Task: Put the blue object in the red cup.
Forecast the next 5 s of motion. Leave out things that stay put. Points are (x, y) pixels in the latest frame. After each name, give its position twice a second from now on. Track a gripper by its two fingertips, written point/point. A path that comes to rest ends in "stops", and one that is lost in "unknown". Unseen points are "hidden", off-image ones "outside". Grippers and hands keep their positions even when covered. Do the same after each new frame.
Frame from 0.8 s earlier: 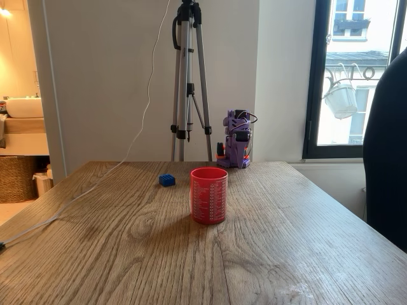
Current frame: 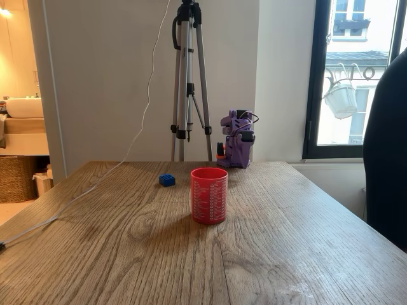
blue block: (167, 180) (167, 180) (167, 180) (167, 180) (167, 180) (166, 180) (164, 180) (160, 178) (192, 129) (212, 108) (213, 129)
purple robot gripper: (244, 168)/(246, 168) (221, 157)/(224, 157) (199, 146)/(202, 147) (181, 159)/(187, 160) (165, 171)/(175, 171) (155, 178)/(173, 177) (150, 182)/(170, 181) (151, 181)/(164, 180) (185, 131)/(197, 132) (206, 110)/(217, 111) (206, 130)/(217, 131)

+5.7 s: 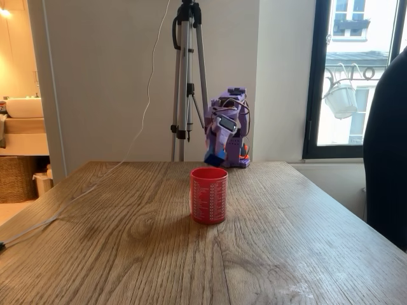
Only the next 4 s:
purple robot gripper: (207, 158)/(217, 158) (203, 162)/(210, 162) (200, 165)/(204, 166) (195, 163)/(198, 165) (190, 142)/(193, 144) (185, 121)/(188, 122) (212, 98)/(215, 99) (241, 107)/(244, 107) (242, 163)/(245, 164)

